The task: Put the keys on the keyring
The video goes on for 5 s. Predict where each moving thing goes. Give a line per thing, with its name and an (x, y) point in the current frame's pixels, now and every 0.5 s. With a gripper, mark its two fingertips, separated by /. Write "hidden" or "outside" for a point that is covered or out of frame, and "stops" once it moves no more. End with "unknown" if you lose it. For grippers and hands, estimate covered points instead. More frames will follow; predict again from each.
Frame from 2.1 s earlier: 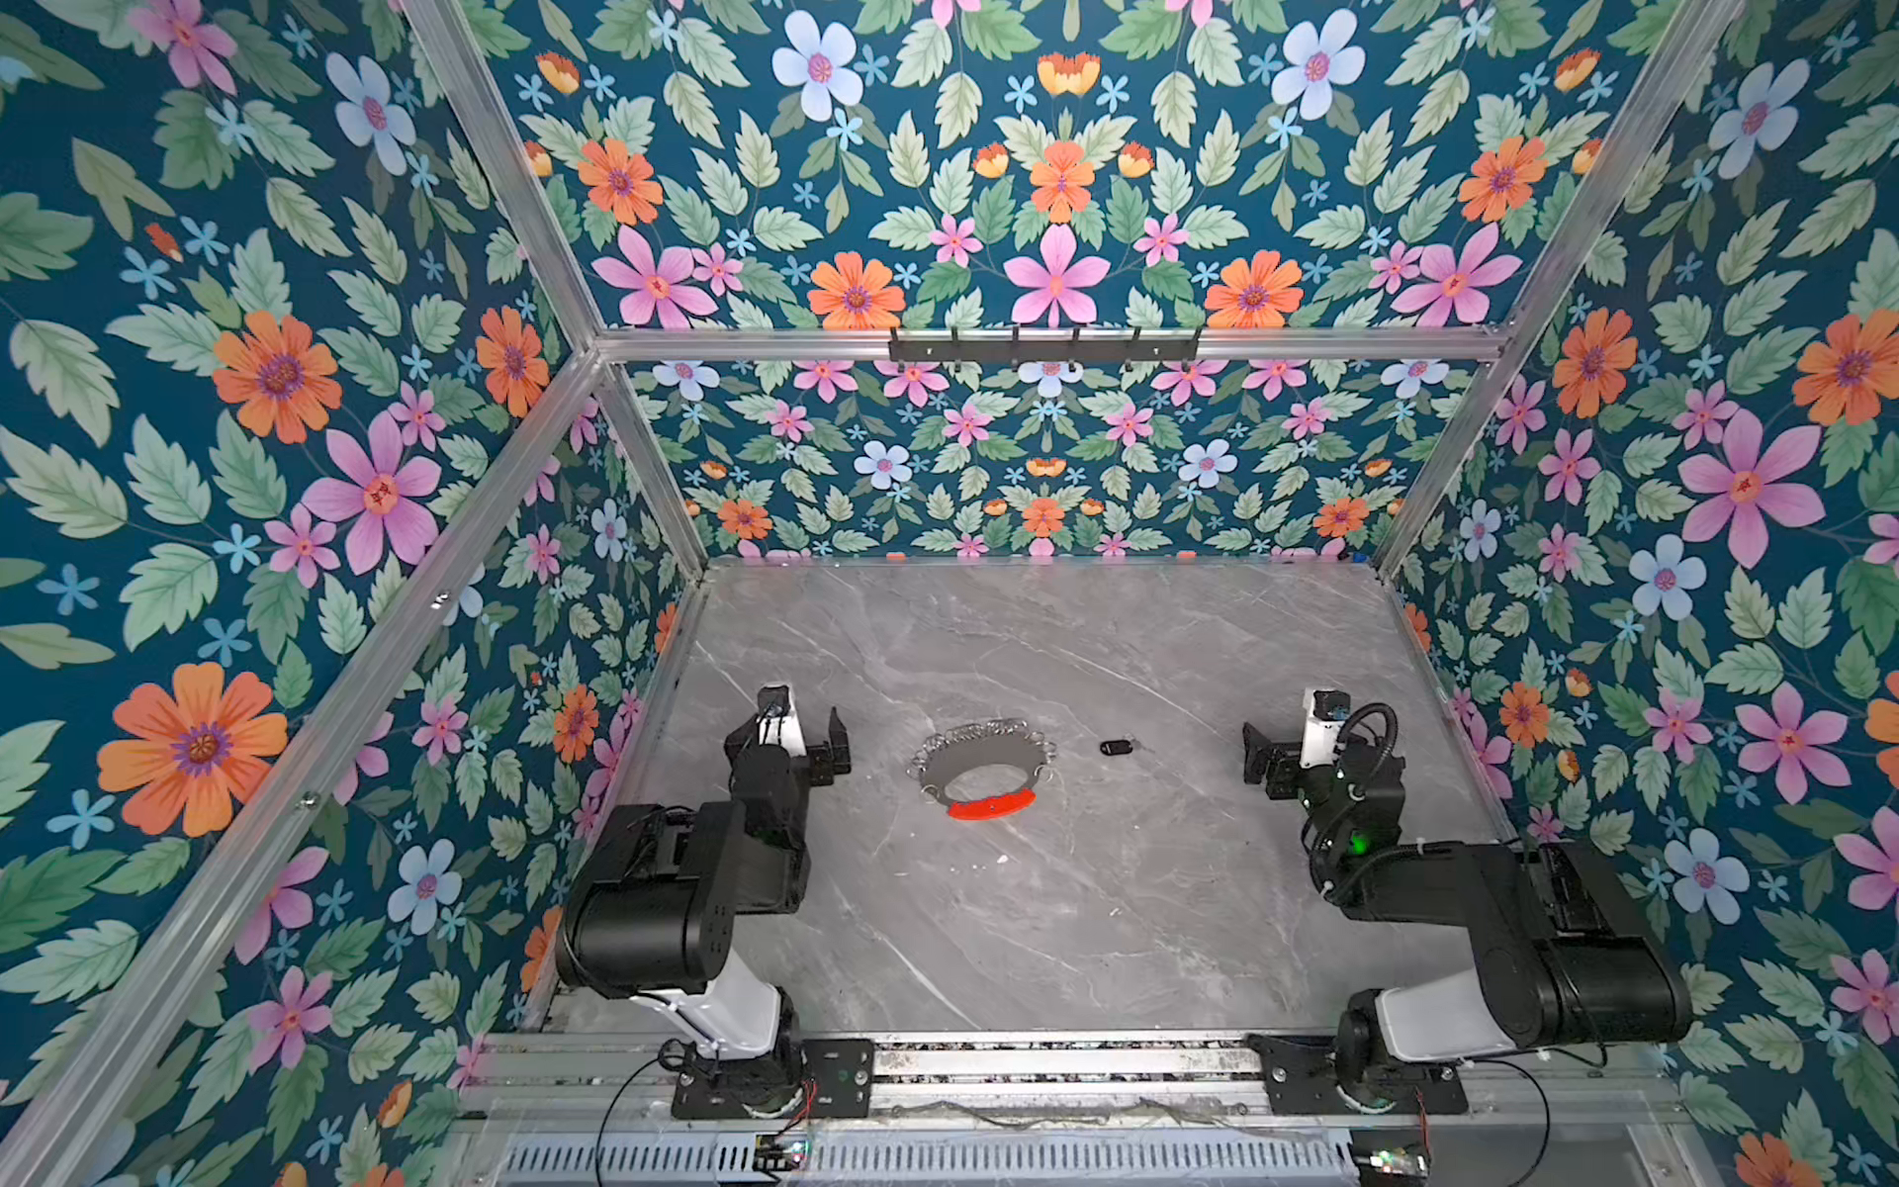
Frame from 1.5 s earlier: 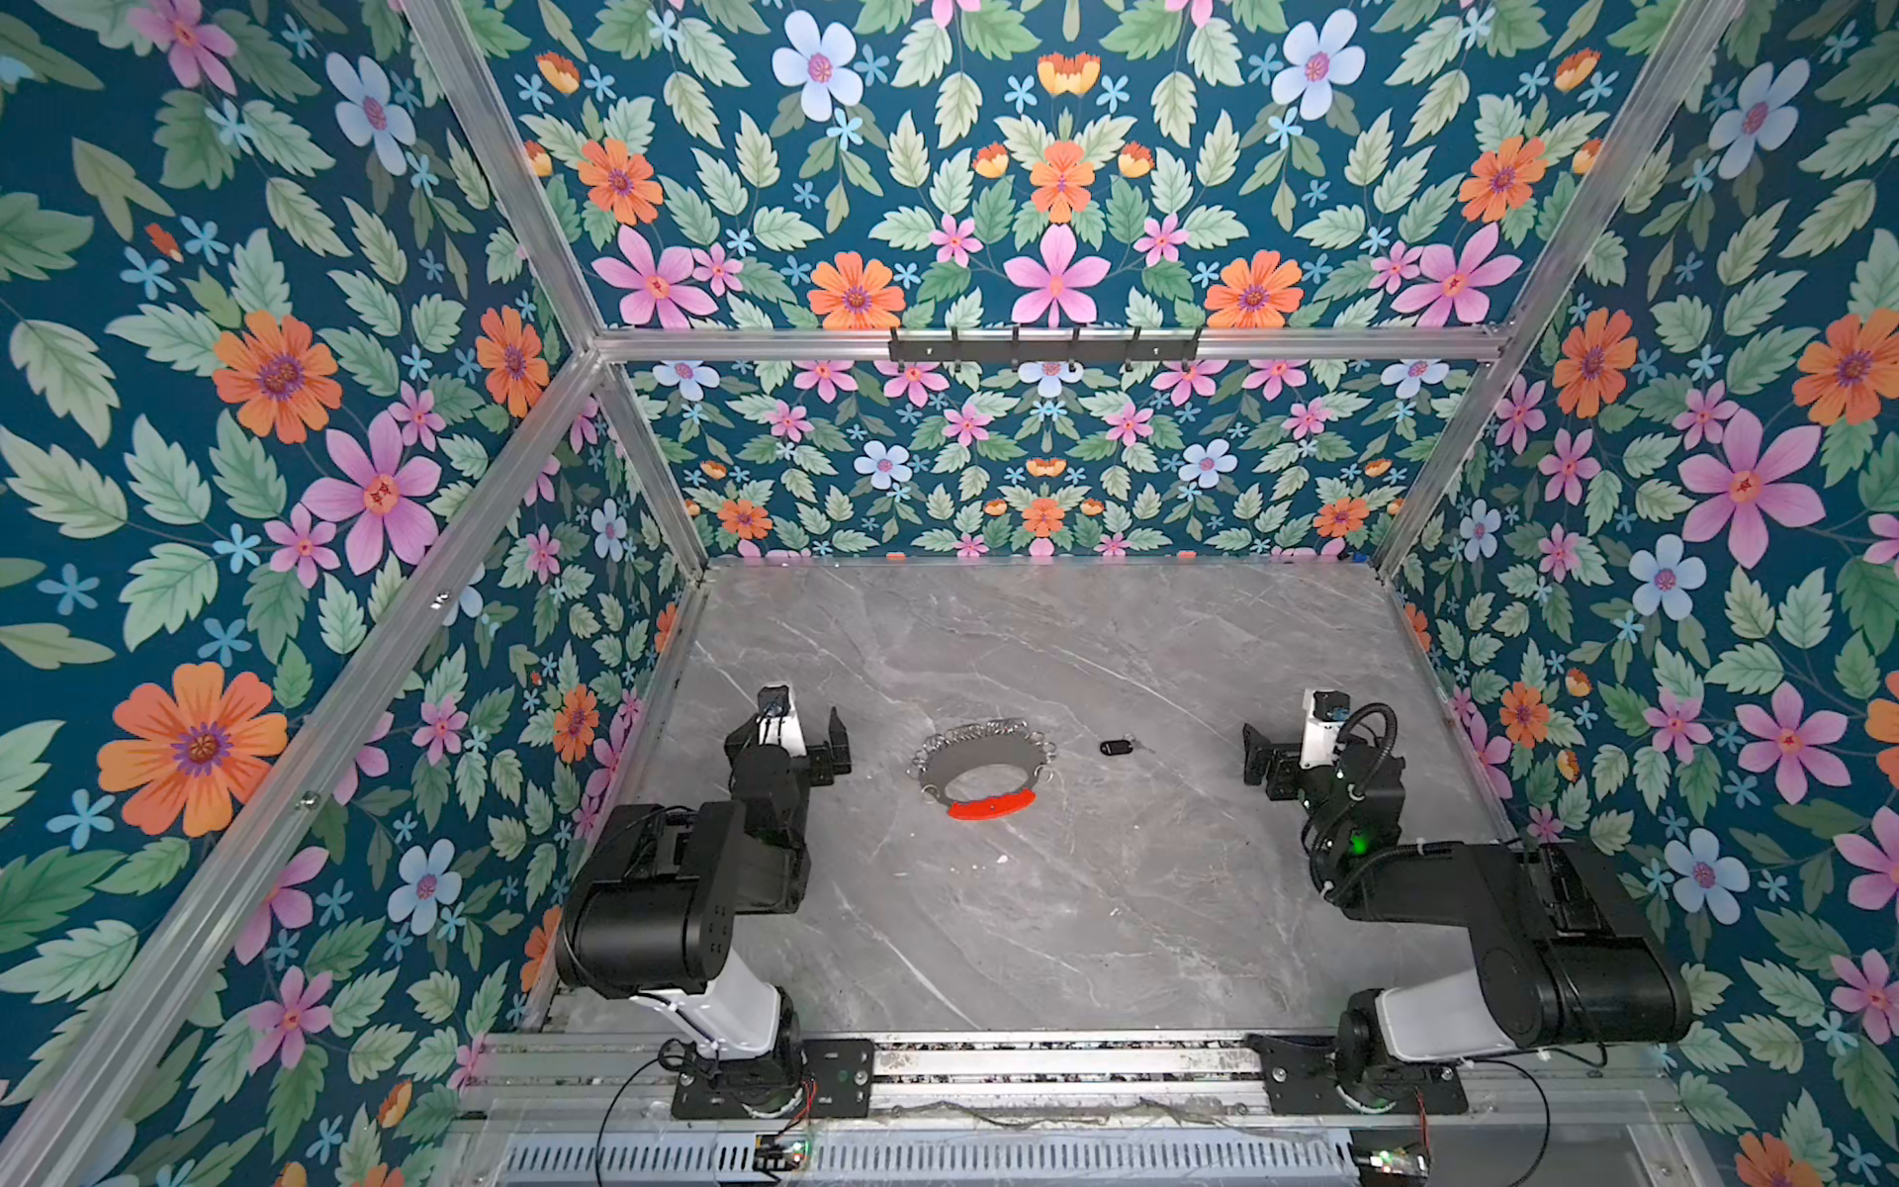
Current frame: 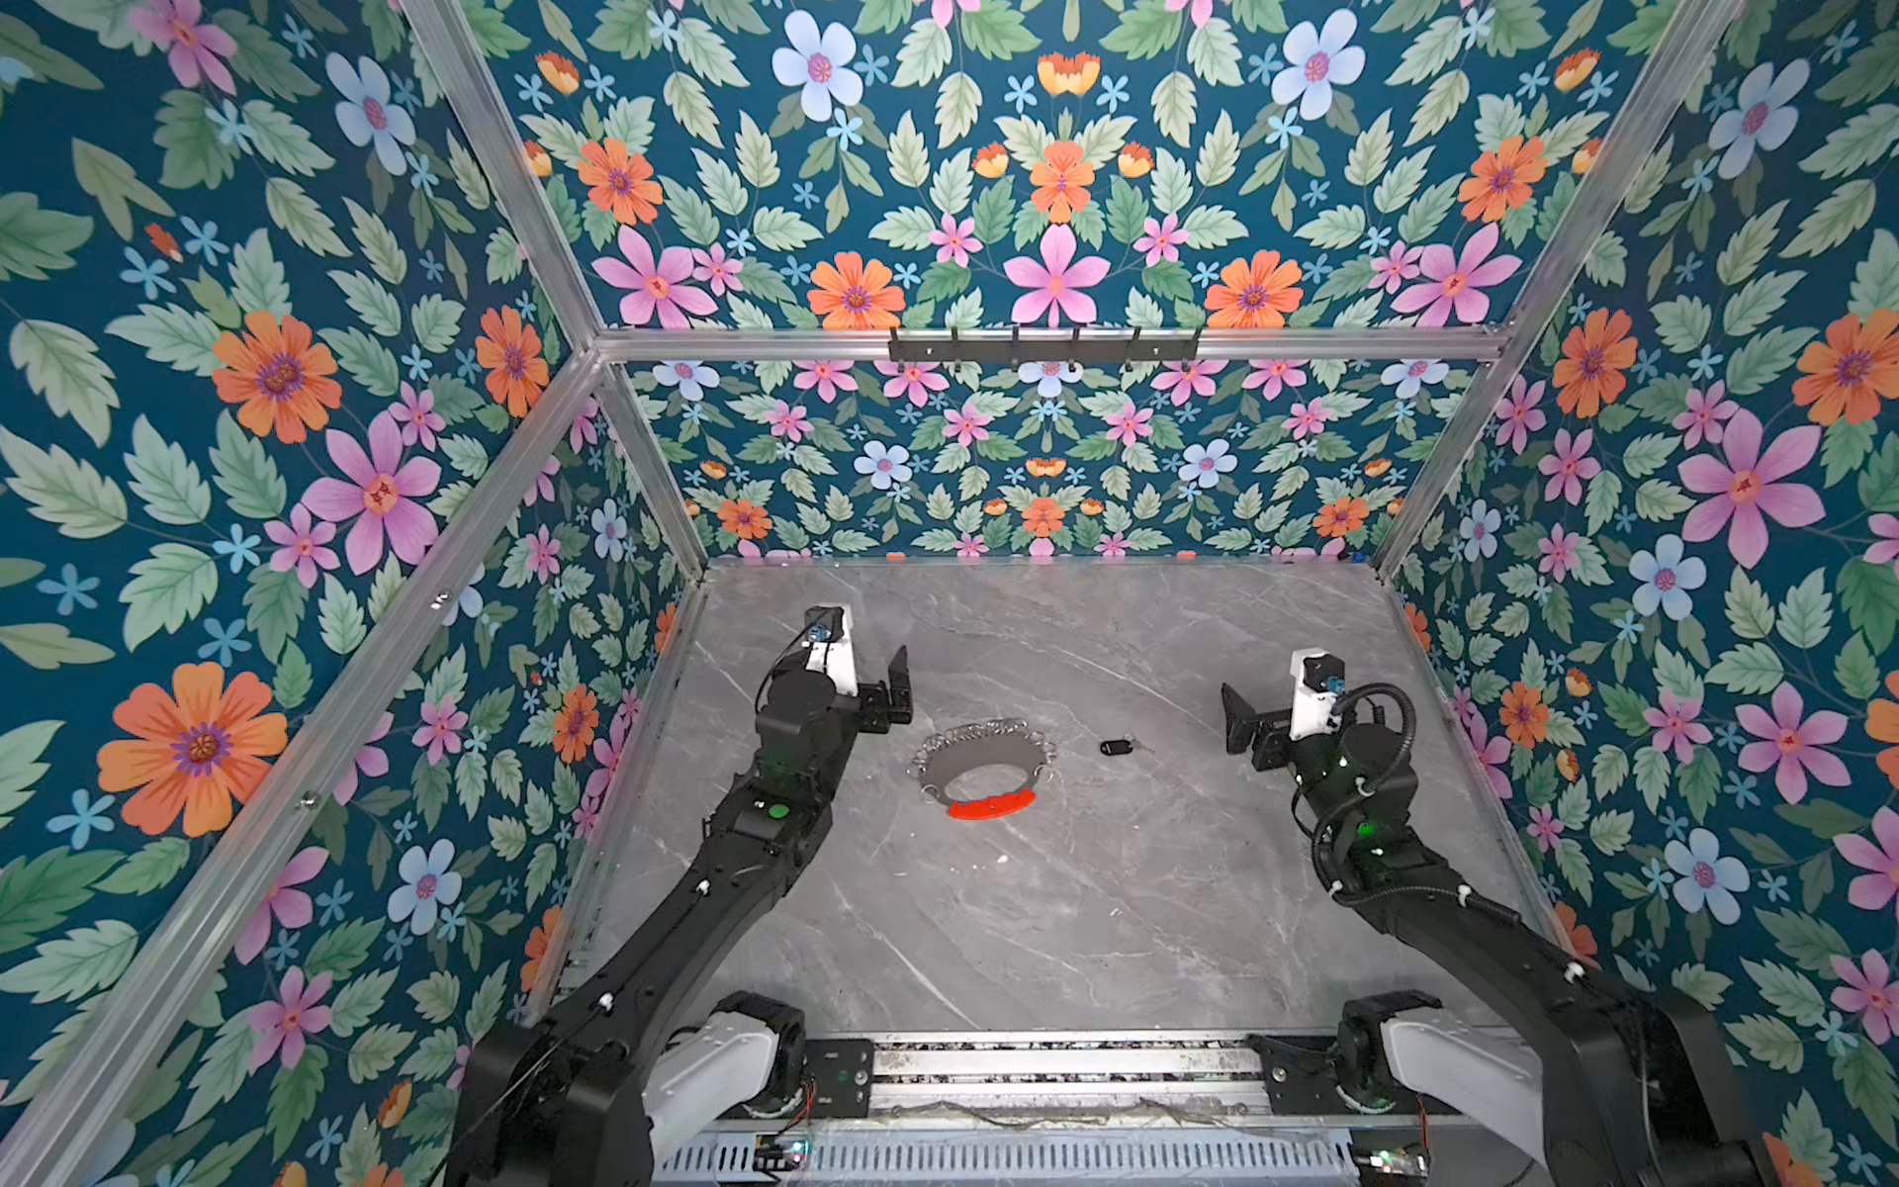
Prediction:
robot's left gripper: (826, 648)/(905, 654) (792, 732)/(865, 709) (967, 726)/(1014, 732) (1035, 737)/(1054, 754) (1046, 755)/(1057, 769) (1050, 757)/(1059, 768) (1041, 759)/(1050, 769) (1039, 758)/(1043, 763) (1038, 756)/(1039, 757) (1041, 758)/(1047, 775) (1060, 751)/(1062, 766)
robot's right gripper: (1228, 692)/(1299, 681) (1241, 727)/(1300, 760) (1219, 752)/(1272, 780) stops

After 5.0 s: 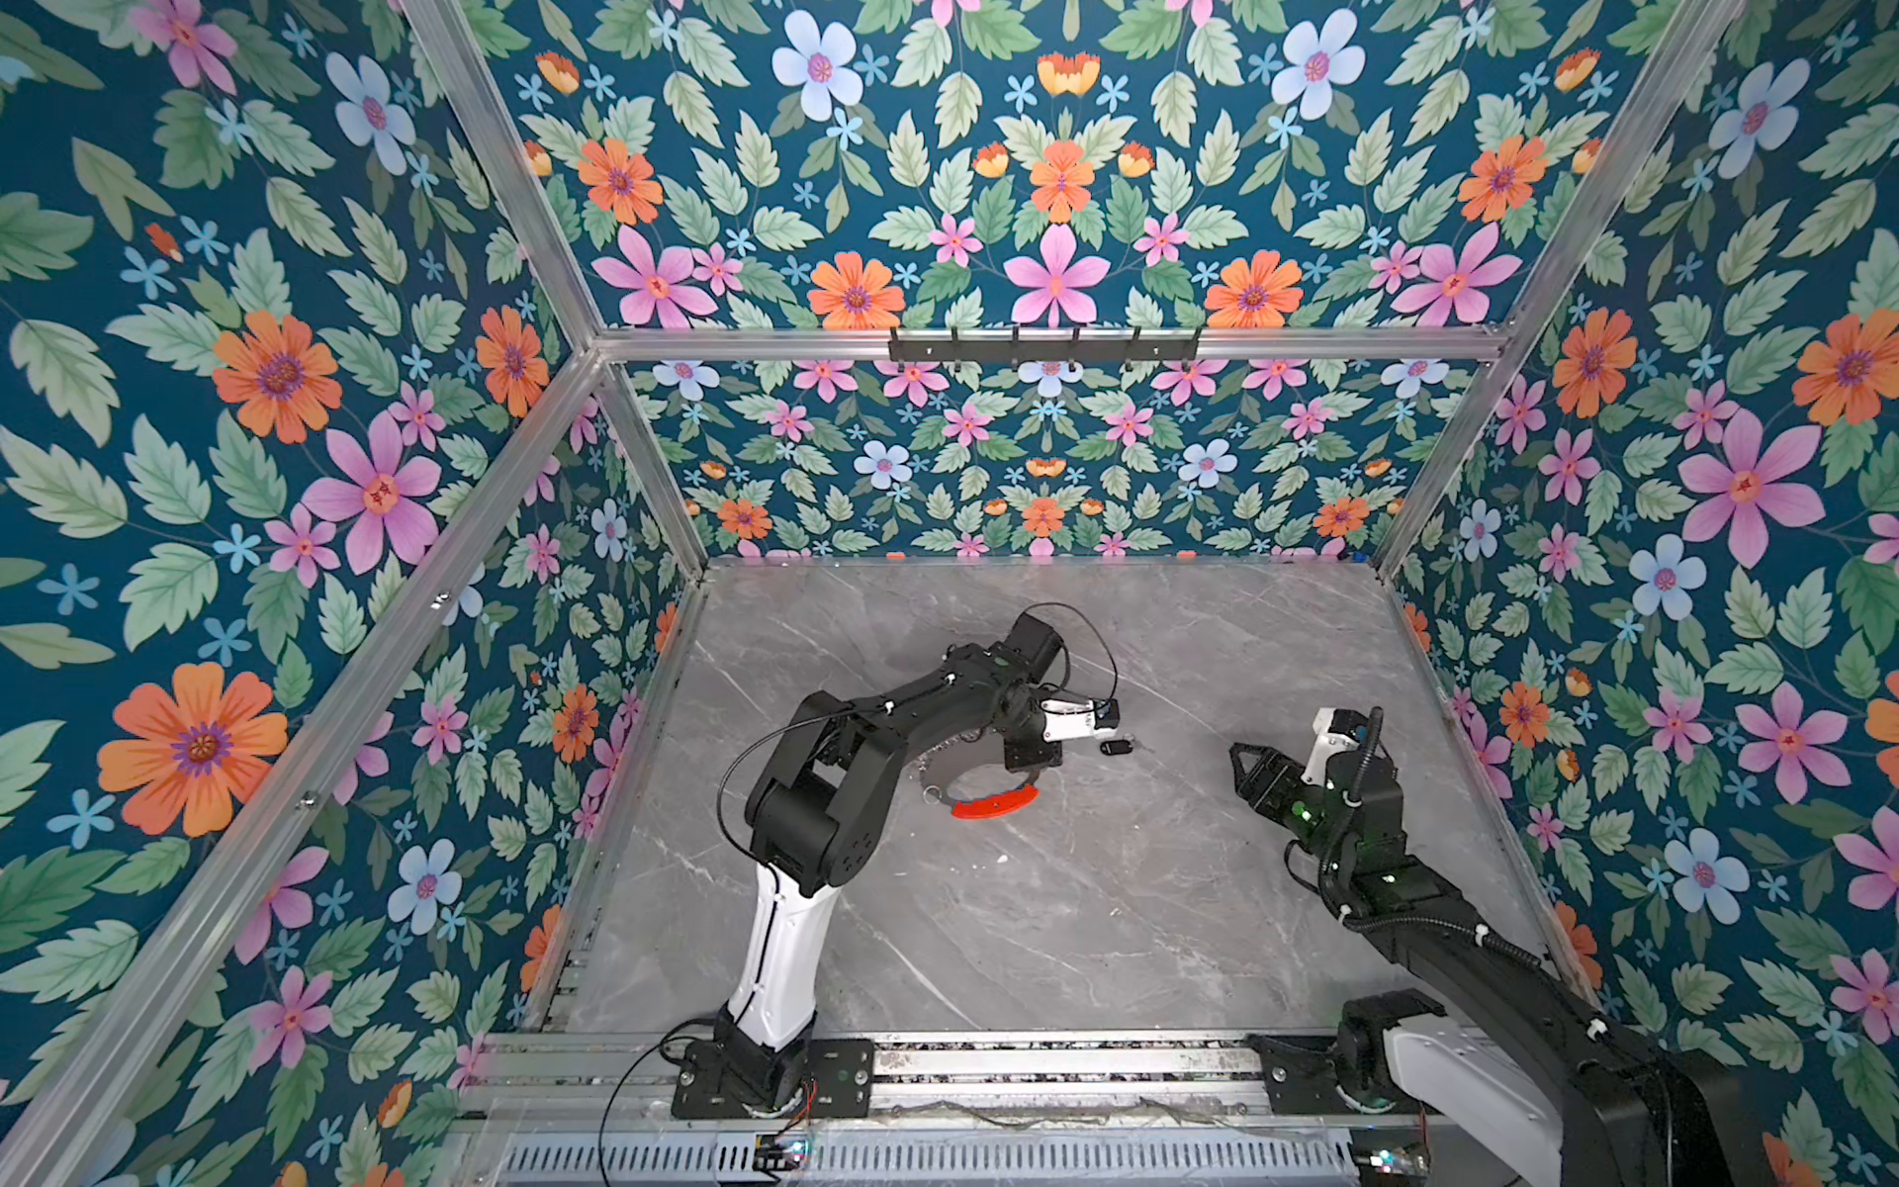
metal keyring holder with red handle: (985, 769) (976, 772) (976, 772) (973, 772) (973, 772) (973, 772) (973, 772) (973, 772) (989, 760) (1052, 758) (1109, 746)
robot's left gripper: (1060, 751)/(1062, 766) (1050, 757)/(1051, 774) (1043, 748)/(1044, 763) (1042, 752)/(1043, 770) (1041, 744)/(1042, 763) (1036, 758)/(1037, 775) (1037, 763)/(1038, 770) (1037, 766)/(1037, 767) (1043, 730)/(1043, 731) (1075, 731)/(1075, 732) (1095, 707)/(1096, 708)
robot's right gripper: (1232, 750)/(1267, 769) (1230, 751)/(1264, 770) (1228, 751)/(1262, 771) (1227, 752)/(1261, 771) (1226, 751)/(1260, 770) (1225, 751)/(1260, 770) (1225, 751)/(1259, 769) (1224, 751)/(1258, 770) (1225, 750)/(1259, 768) (1227, 745)/(1260, 763) (1197, 701)/(1221, 710)

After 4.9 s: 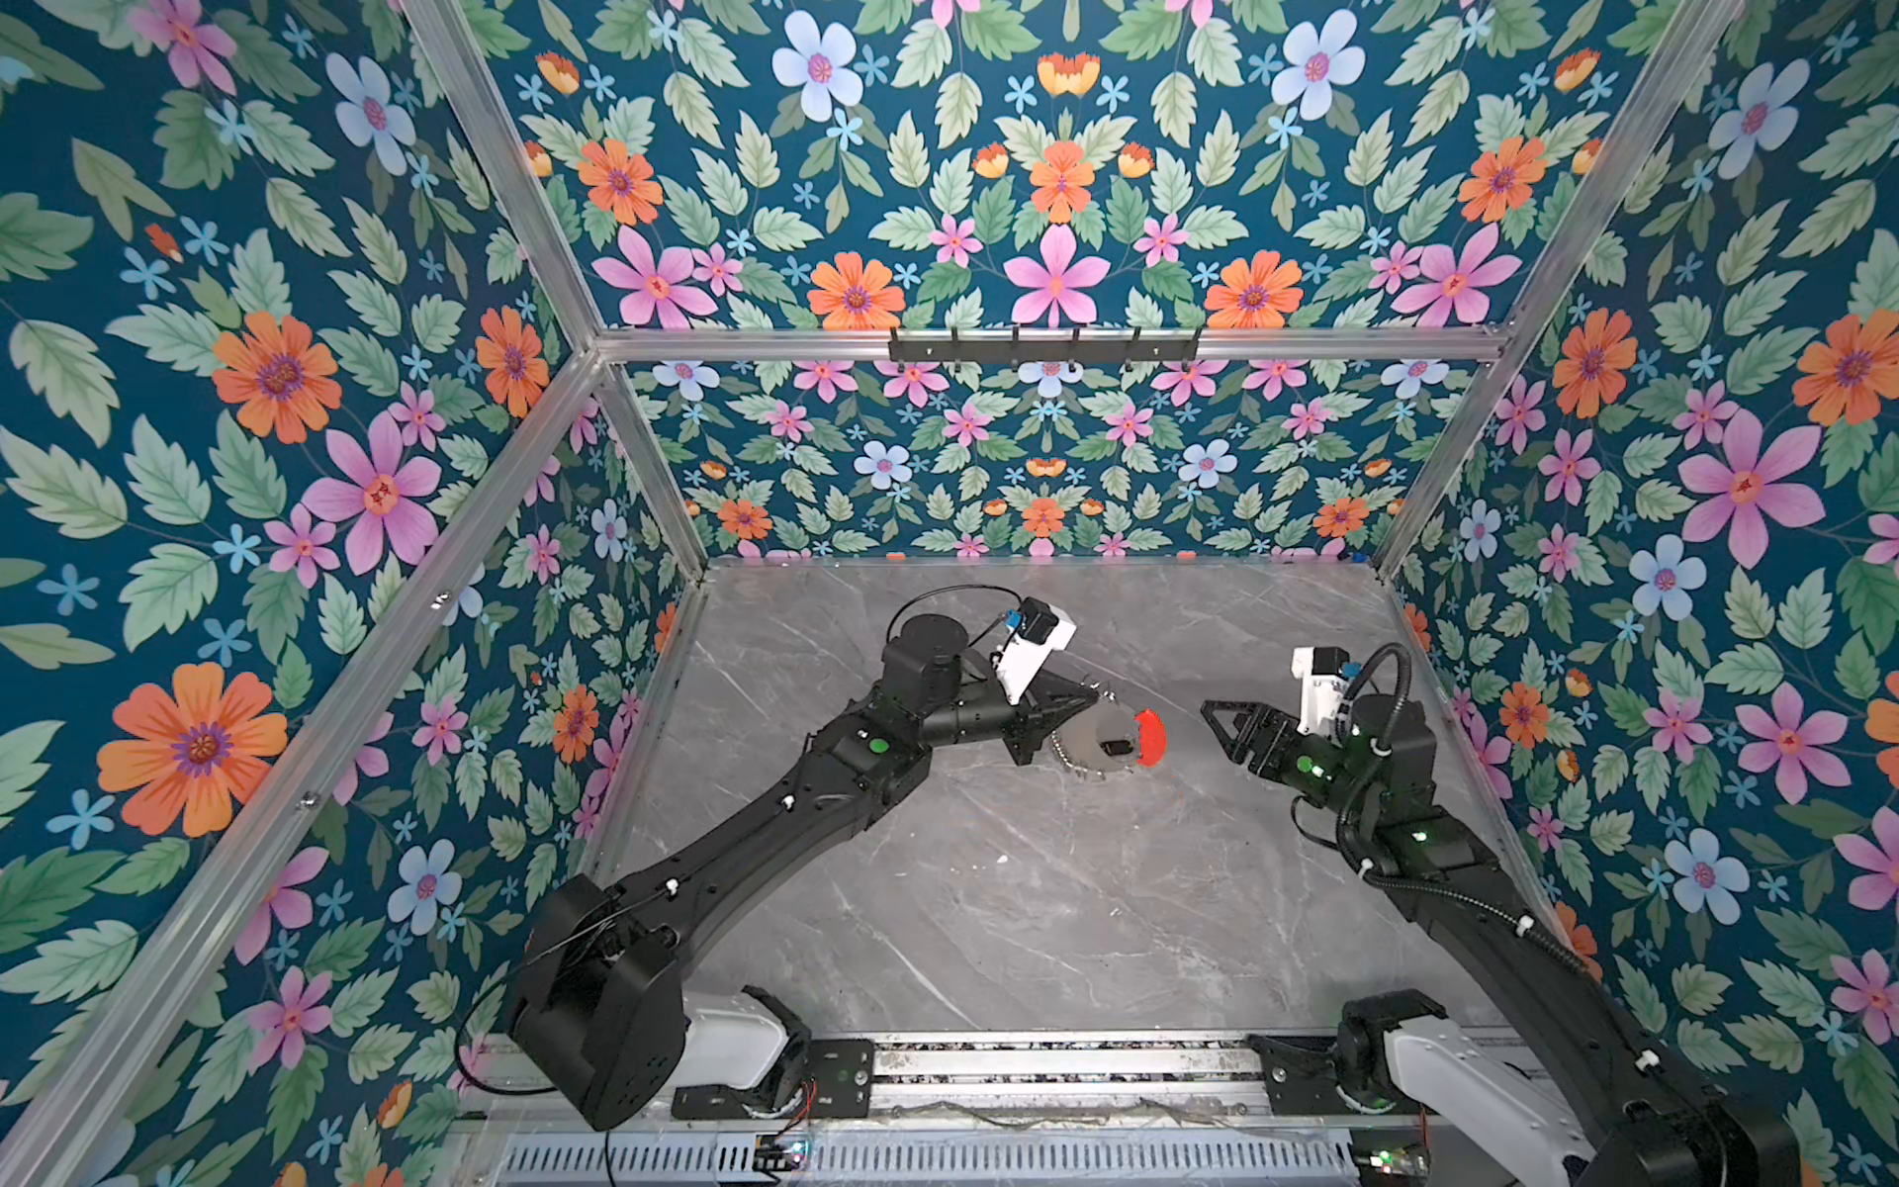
metal keyring holder with red handle: (1104, 739) (1130, 775) (1134, 777) (1129, 753) (1145, 694) (1107, 694) (1098, 668) (1103, 668) (1106, 668) (1106, 664) (1114, 628)
robot's left gripper: (1097, 698)/(1098, 698) (1119, 713)/(1120, 714) (1137, 722)/(1138, 723) (1129, 703)/(1130, 704) (1106, 643)/(1106, 643) (1102, 633)/(1102, 634) (1114, 625)/(1114, 626) (1118, 616)/(1118, 617) (1116, 608)/(1116, 608) (1115, 603)/(1115, 604) (1092, 586)/(1100, 594)
robot's right gripper: (1204, 708)/(1232, 720) (1172, 717)/(1177, 720) (1157, 711)/(1162, 714) (1155, 661)/(1162, 664) (1154, 614)/(1165, 616) (1154, 614)/(1165, 619) (1135, 621)/(1141, 624) (1130, 598)/(1134, 600) (1128, 600)/(1130, 601) (1124, 593)/(1125, 593) (1122, 581)/(1122, 581)

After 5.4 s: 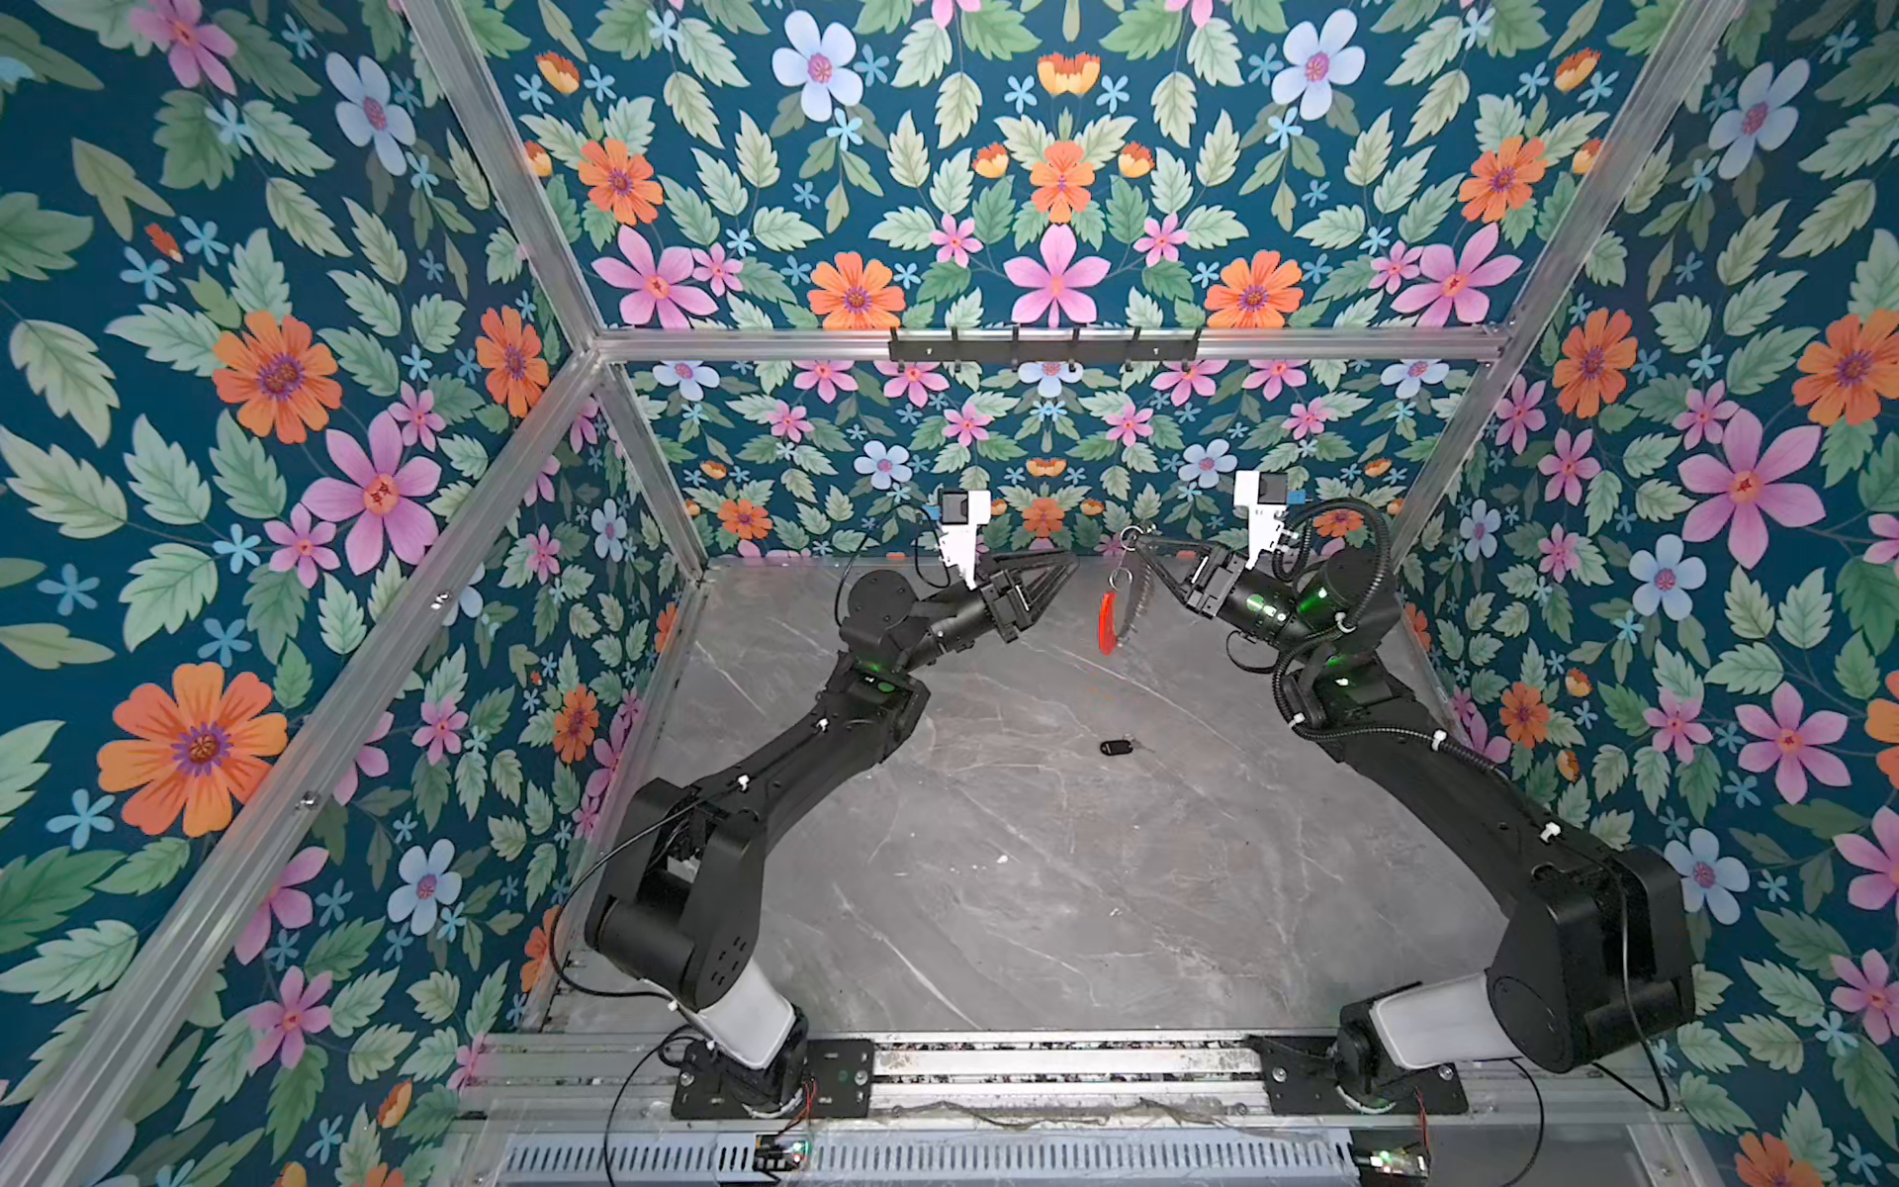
metal keyring holder with red handle: (1122, 599) (1089, 599) (1113, 623) (1093, 621) (1106, 613) (1091, 618) (1076, 626) (1081, 648) (1095, 674) stops
robot's left gripper: (1066, 554)/(1074, 559) (1080, 541)/(1083, 545) (1093, 545)/(1096, 549) (1095, 543)/(1097, 547) (1095, 543)/(1097, 548) (1087, 546)/(1089, 549) (1089, 544)/(1089, 544) (1099, 544)/(1099, 545) (1095, 597)/(1096, 598) stops
robot's right gripper: (1139, 539)/(1139, 539) (1127, 537)/(1127, 537) (1119, 535)/(1119, 535) (1113, 536)/(1113, 536) (1109, 533)/(1109, 533) (1104, 542)/(1104, 542) (1099, 542)/(1099, 542) (1140, 549)/(1143, 551) (1131, 574)/(1131, 574) (1111, 591)/(1112, 591) (1104, 590)/(1104, 590)

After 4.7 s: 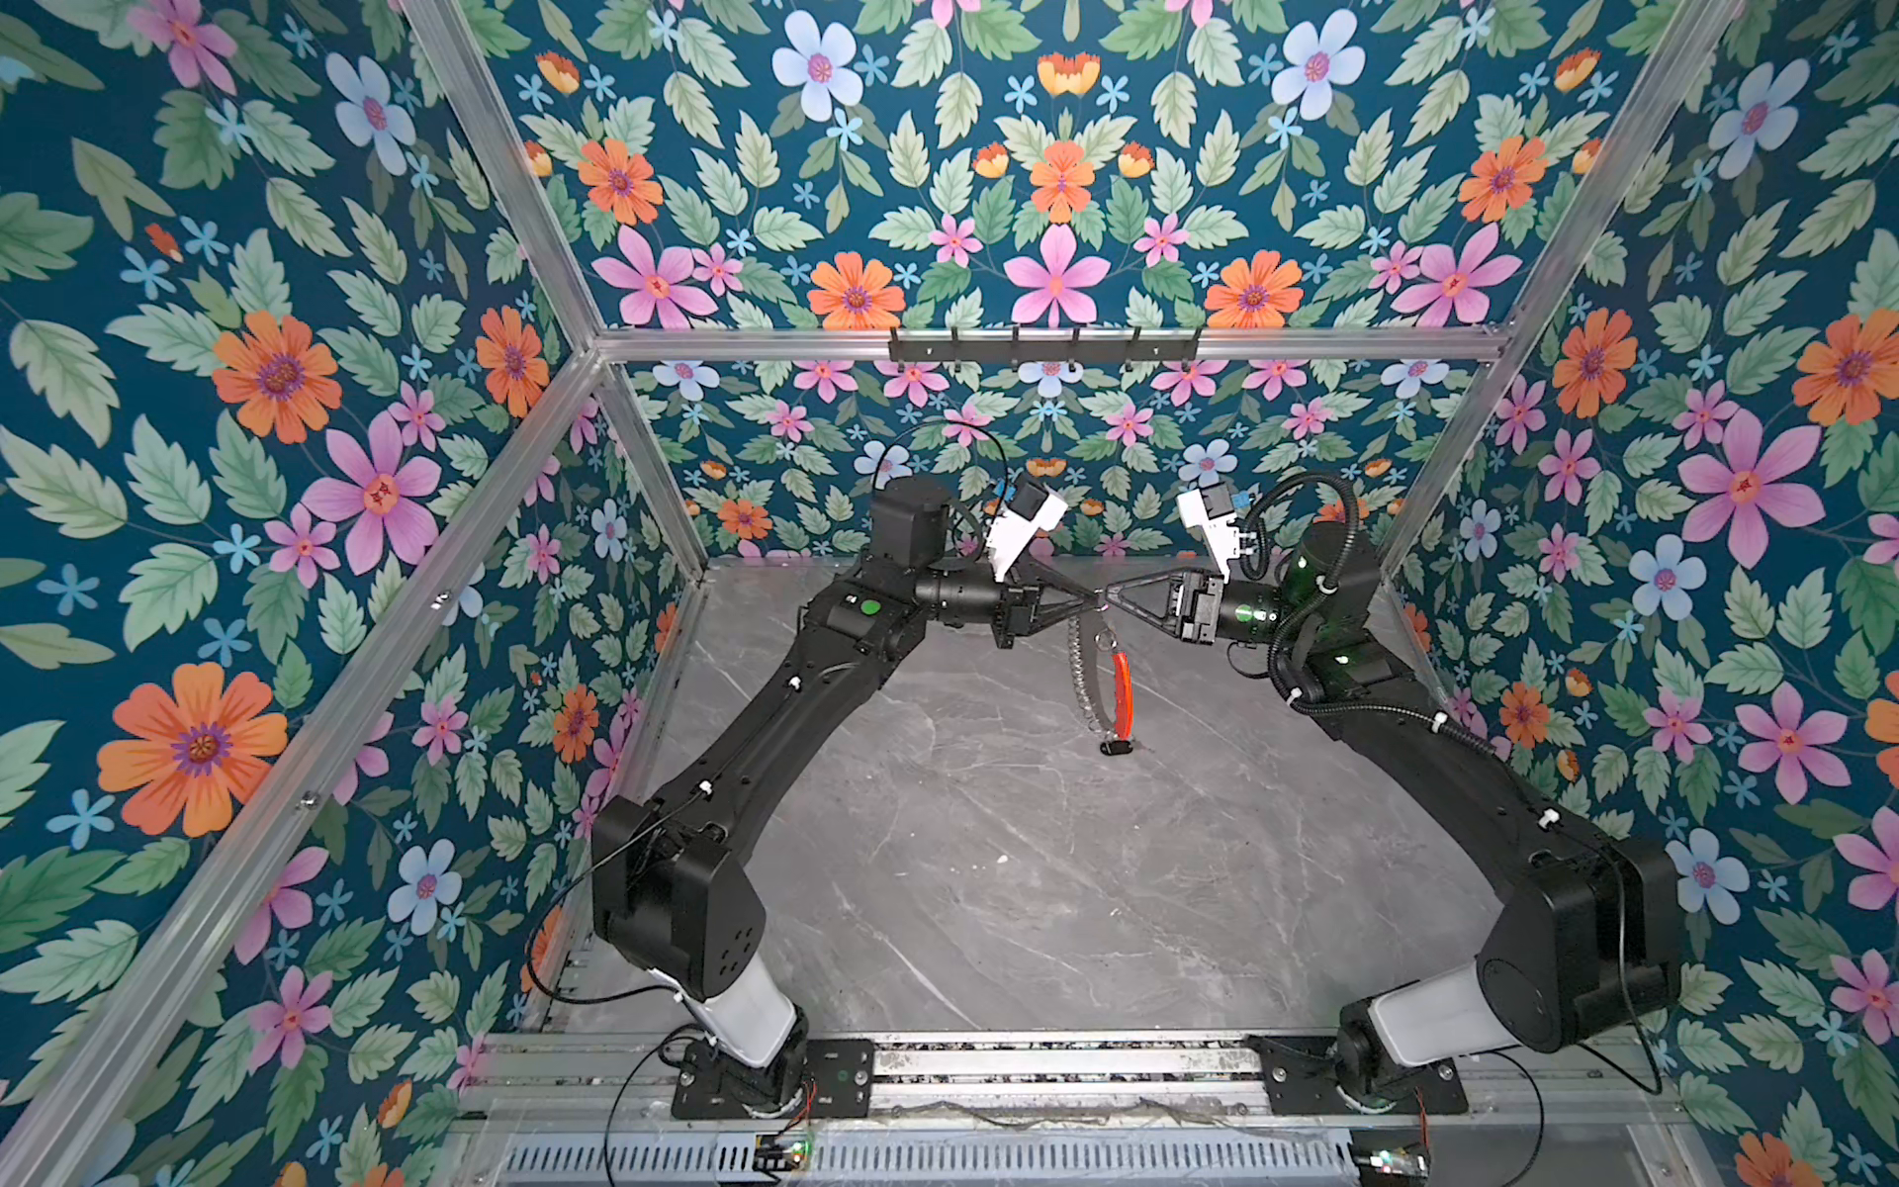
metal keyring holder with red handle: (1101, 677) (1095, 673) (1099, 673) (1082, 668) (1074, 650) (1083, 653) (1078, 654) (1071, 659) (1080, 685) (1088, 710) (1065, 732)
robot's left gripper: (1098, 601)/(1099, 601) (1096, 602)/(1096, 602) (1096, 597)/(1096, 597) (1054, 588)/(1060, 593) (1061, 561)/(1064, 566) (1068, 566)/(1070, 572) (1079, 569)/(1080, 572) (1081, 571)/(1081, 572) (1088, 596)/(1088, 597) (1090, 645)/(1091, 646) (1062, 651)/(1063, 652)
robot's right gripper: (1108, 590)/(1108, 590) (1102, 591)/(1102, 591) (1100, 596)/(1100, 596) (1097, 584)/(1097, 584) (1088, 576)/(1088, 576) (1088, 572)/(1088, 572) (1086, 572)/(1086, 572) (1086, 571)/(1086, 571) (1109, 574)/(1113, 573) (1123, 582)/(1129, 584) (1157, 667)/(1180, 676)

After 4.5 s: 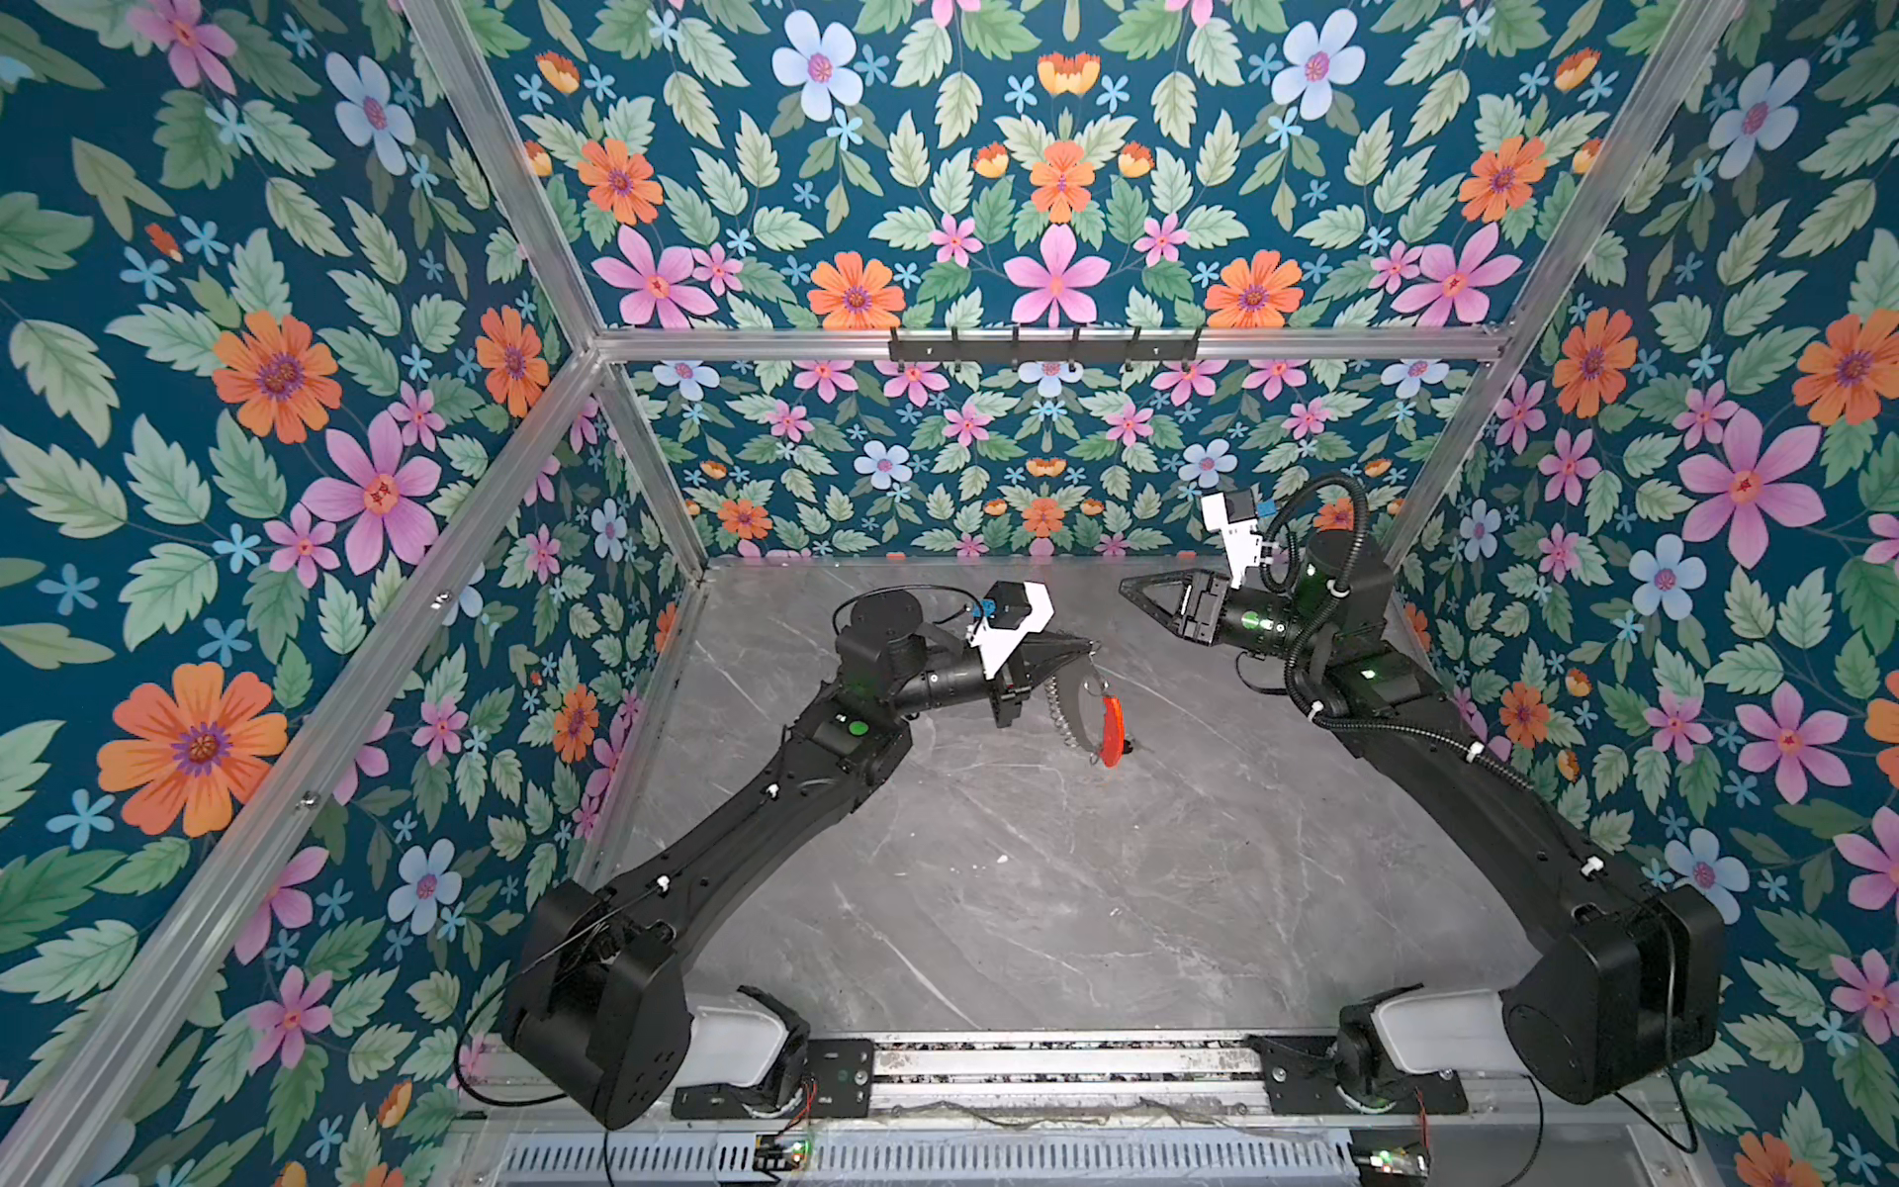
metal keyring holder with red handle: (1089, 712) (1063, 733) (1038, 755) (1017, 770) stops
robot's left gripper: (1090, 646)/(1090, 647) (1056, 653)/(1057, 654) (1016, 685)/(1017, 685) (1005, 718)/(1005, 719) (1007, 713)/(1008, 714) (998, 701)/(999, 701) (991, 703)/(992, 704) (993, 702)/(994, 703) (992, 720)/(993, 721) (1000, 702)/(1001, 703) (1003, 702)/(1004, 703)
robot's right gripper: (1123, 584)/(1130, 585) (1158, 679)/(1182, 689) (1149, 744)/(1173, 754) (1128, 717)/(1149, 722) (1122, 737)/(1146, 739) (1121, 740)/(1133, 740) (1129, 751)/(1129, 751) (1133, 753)/(1140, 754) (1114, 742)/(1139, 742) (1106, 746)/(1125, 746) (1114, 754)/(1118, 754)

